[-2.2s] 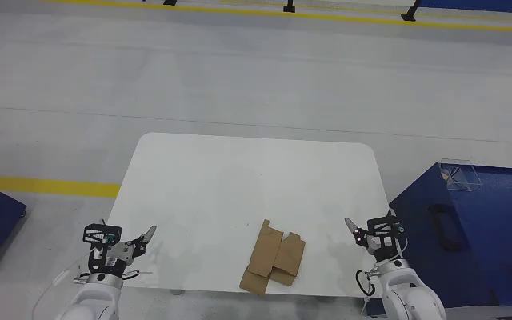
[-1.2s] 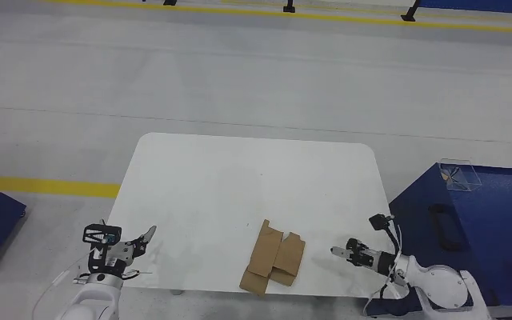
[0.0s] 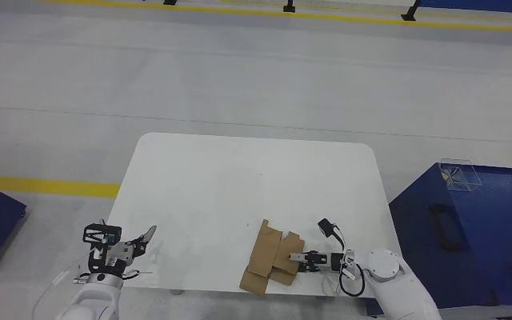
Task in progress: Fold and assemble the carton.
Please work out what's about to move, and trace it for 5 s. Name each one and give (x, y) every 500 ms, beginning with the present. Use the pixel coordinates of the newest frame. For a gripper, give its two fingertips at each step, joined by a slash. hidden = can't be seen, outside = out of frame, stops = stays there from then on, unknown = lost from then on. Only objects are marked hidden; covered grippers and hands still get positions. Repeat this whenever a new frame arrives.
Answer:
brown cardboard carton: (271, 257) (268, 256) (267, 234) (270, 193) (271, 198) (279, 203) (294, 198) (277, 159) (284, 150) (327, 154) (331, 171)
robot's right gripper: (290, 256)/(297, 263) (284, 245)/(289, 253) (279, 229)/(279, 229) (291, 186)/(291, 186) (295, 196)/(294, 196) (295, 196)/(294, 196) (348, 188)/(347, 188) (277, 178)/(277, 178) (271, 163)/(271, 163) (357, 155)/(356, 156) (341, 186)/(340, 186)

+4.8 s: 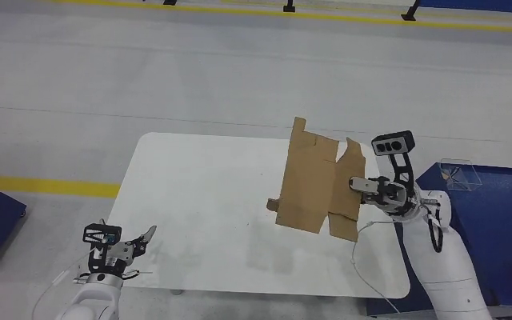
brown cardboard carton: (320, 181) (348, 155) (376, 130) (386, 123) (341, 155) (299, 185) (334, 185) (319, 199) (316, 194) (313, 188) (310, 186)
robot's right gripper: (348, 182)/(347, 182) (341, 186)/(340, 186) (379, 157)/(379, 156) (403, 149)/(403, 148) (361, 162)/(361, 162) (316, 208)/(317, 208) (351, 204)/(352, 203) (348, 219)/(348, 218) (332, 217)/(331, 216) (357, 196)/(356, 196) (295, 199)/(295, 200)

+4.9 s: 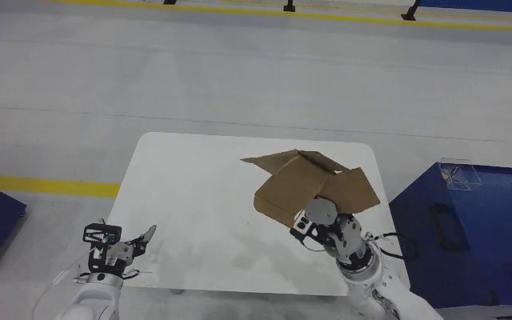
brown cardboard carton: (310, 184) (308, 192) (298, 218) (283, 248) (271, 260) (251, 276) (239, 282) (237, 284) (237, 225) (260, 219) (267, 222)
robot's left gripper: (104, 222)/(156, 228) (104, 222)/(156, 228) (104, 222)/(156, 228) (104, 222)/(156, 228) (154, 252)/(165, 245) (200, 274)/(187, 268) (212, 285)/(210, 285) (212, 287)/(212, 287) (214, 236)/(214, 236) (244, 236)/(243, 236) (242, 234)/(241, 234)
robot's right gripper: (316, 194)/(315, 195) (291, 187)/(291, 188) (332, 223)/(331, 223) (301, 245)/(301, 245) (292, 252)/(292, 252) (265, 273)/(265, 273) (257, 275)/(257, 275) (261, 279)/(251, 273) (308, 250)/(287, 219) (294, 263)/(281, 221) (283, 268)/(272, 232)

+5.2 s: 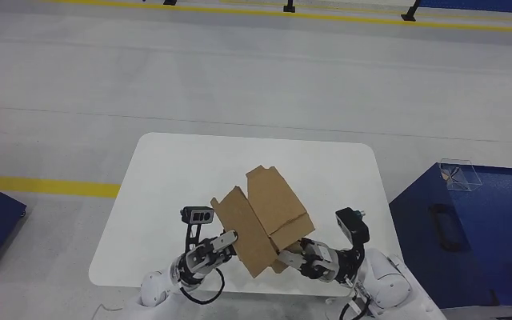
brown cardboard carton: (264, 220) (263, 219) (261, 237) (253, 271) (255, 272) (259, 267) (266, 261) (263, 265) (259, 266) (252, 267) (249, 263)
robot's left gripper: (238, 232)/(238, 232) (215, 211)/(171, 215) (183, 192)/(134, 196) (239, 239)/(211, 238) (244, 246)/(218, 239) (225, 235)/(210, 241) (207, 244)/(224, 265) (219, 253)/(240, 269) (233, 256)/(254, 269) (248, 258)/(248, 258) (248, 254)/(248, 255)
robot's right gripper: (277, 256)/(273, 242) (281, 237)/(281, 237) (275, 256)/(275, 256) (268, 284)/(268, 284) (269, 281)/(269, 280) (277, 263)/(277, 263) (286, 261)/(286, 261) (280, 268)/(280, 268) (276, 269)/(276, 269) (275, 264)/(275, 263) (288, 276)/(277, 254)

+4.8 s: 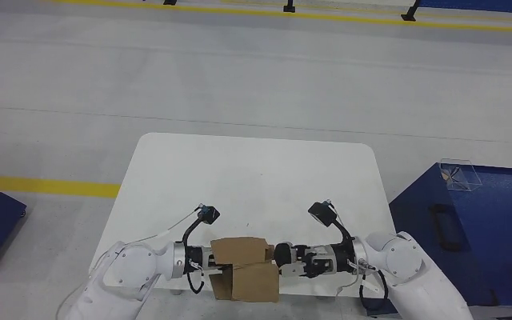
brown cardboard carton: (246, 268) (253, 254) (259, 244) (265, 238) (262, 231) (258, 225) (257, 225) (256, 223) (259, 226) (264, 232) (269, 238)
robot's left gripper: (248, 254)/(248, 255) (251, 258)/(252, 258) (265, 247)/(264, 247) (272, 243)/(272, 243) (270, 237)/(269, 237) (272, 237)/(272, 236) (270, 237)/(270, 236) (271, 235)/(271, 234) (273, 236)/(272, 235) (282, 251)/(282, 251) (282, 250)/(282, 250)
robot's right gripper: (282, 273)/(275, 256) (312, 249)/(296, 224) (352, 233)/(318, 212) (306, 226)/(316, 205) (286, 237)/(304, 215) (278, 246)/(296, 224) (290, 232)/(305, 211) (282, 241)/(297, 218) (292, 227)/(308, 209) (288, 224)/(307, 208) (295, 217)/(311, 202)

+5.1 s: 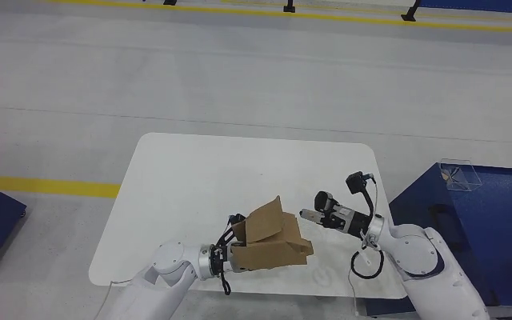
brown cardboard carton: (270, 239) (277, 244) (275, 244) (273, 243) (271, 239) (264, 229) (259, 222) (263, 227) (269, 234) (269, 235) (261, 227)
robot's left gripper: (282, 250)/(282, 250) (284, 252)/(284, 251) (282, 252)/(282, 252) (283, 253)/(283, 252) (283, 251)/(283, 250) (275, 238)/(275, 238) (275, 233)/(275, 233) (277, 238)/(277, 237) (282, 244)/(282, 244) (282, 245)/(282, 245) (278, 238)/(278, 238)
robot's right gripper: (301, 213)/(316, 198) (295, 234)/(308, 210) (287, 234)/(302, 212) (287, 233)/(302, 213) (286, 229)/(302, 211) (309, 219)/(321, 203) (297, 230)/(314, 212) (290, 229)/(308, 210) (291, 223)/(309, 205) (281, 228)/(299, 209) (286, 224)/(304, 206)

